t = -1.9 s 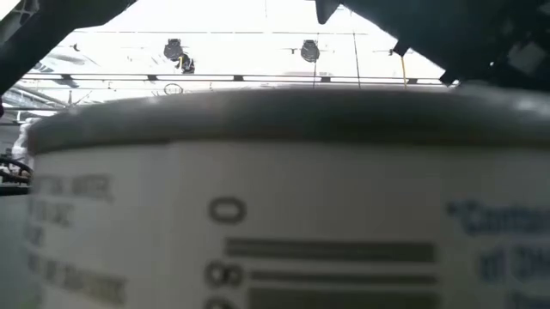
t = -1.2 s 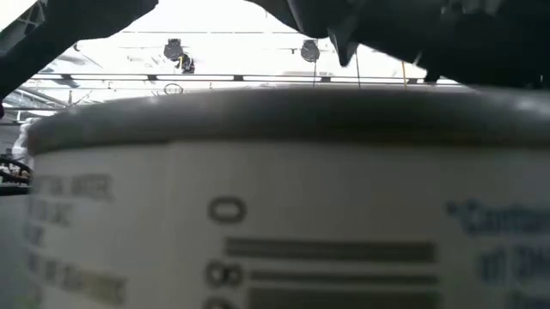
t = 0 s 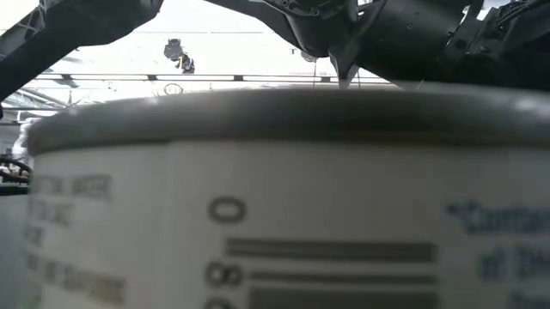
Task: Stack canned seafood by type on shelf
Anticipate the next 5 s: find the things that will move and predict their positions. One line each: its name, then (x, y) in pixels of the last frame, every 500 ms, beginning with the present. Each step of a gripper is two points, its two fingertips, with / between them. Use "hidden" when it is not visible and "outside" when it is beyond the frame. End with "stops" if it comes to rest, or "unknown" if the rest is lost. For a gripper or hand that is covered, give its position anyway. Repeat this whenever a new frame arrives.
robot's left gripper: outside outside outside (510, 89)/(510, 89) (443, 102)/(443, 102) (424, 95)/(424, 95) (426, 109)/(426, 109) (428, 99)/(428, 99) (417, 78)/(417, 78) (352, 2)/(352, 2) (281, 20)/(281, 20)
robot's right gripper: outside outside outside outside/(479, 12) (451, 13)/(460, 28) (436, 27)/(447, 39) (428, 38)/(440, 48) (428, 38)/(440, 48) (428, 36)/(439, 46) (426, 15)/(434, 27) (382, 68)/(386, 73)

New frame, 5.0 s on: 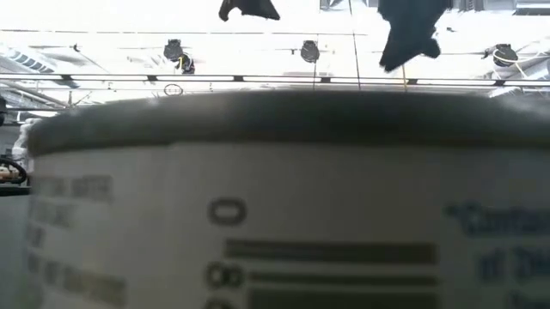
robot's left gripper: (281, 20)/(281, 20) (277, 45)/(277, 45) (273, 49)/(273, 49) (271, 53)/(271, 53) (271, 55)/(271, 55) stops
robot's right gripper: (382, 68)/(386, 73) (355, 133)/(361, 135) (346, 149)/(353, 151) (345, 153)/(352, 155) (353, 158)/(355, 159) (350, 165)/(350, 165) (349, 165)/(349, 165) (355, 171)/(355, 171) (364, 170)/(364, 170) (371, 146)/(371, 146) (385, 142)/(385, 143)

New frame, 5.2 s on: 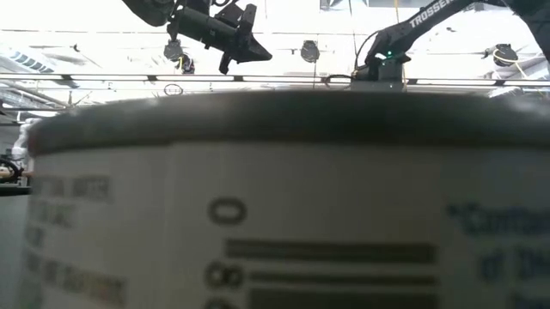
robot's right gripper: (389, 144)/(388, 146) (389, 153)/(386, 155) (397, 163)/(394, 165) (393, 164)/(390, 166) (392, 165)/(392, 165) (387, 159)/(387, 159) (396, 153)/(396, 153) (392, 146)/(392, 146) (393, 139)/(393, 139) (390, 132)/(390, 133) (381, 132)/(382, 137)

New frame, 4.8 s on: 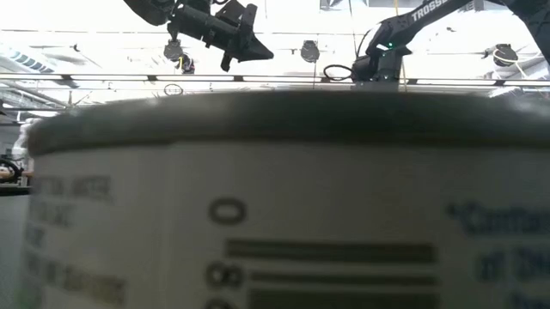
robot's left gripper: (274, 57)/(274, 57) (274, 59)/(274, 59) (275, 60)/(275, 60) (278, 58)/(278, 58) (280, 57)/(280, 57) (282, 55)/(282, 55) (285, 51)/(285, 51) stops
robot's right gripper: (379, 133)/(381, 136) (380, 129)/(382, 136) (385, 147)/(383, 152) (388, 161)/(387, 164) (390, 161)/(390, 164) (388, 126)/(390, 131) (400, 120)/(407, 126) (412, 138)/(420, 144) (407, 140)/(415, 146) stops

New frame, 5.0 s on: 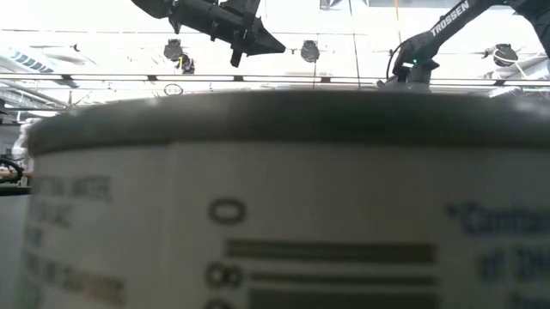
robot's left gripper: (285, 50)/(285, 50) (283, 53)/(283, 53) (282, 53)/(282, 53) (282, 53)/(282, 53) (282, 53)/(282, 53) (282, 53)/(282, 53) (282, 54)/(282, 54) (282, 52)/(282, 52) (282, 52)/(282, 52) (282, 53)/(282, 53) (286, 21)/(286, 21)
robot's right gripper: (403, 139)/(412, 146) (399, 136)/(408, 144) (401, 139)/(411, 146) (400, 138)/(412, 147) (399, 138)/(412, 147) (398, 136)/(411, 146) (403, 134)/(417, 141) (402, 135)/(414, 141) (409, 137)/(421, 143) (413, 141)/(421, 145) (395, 114)/(402, 120)

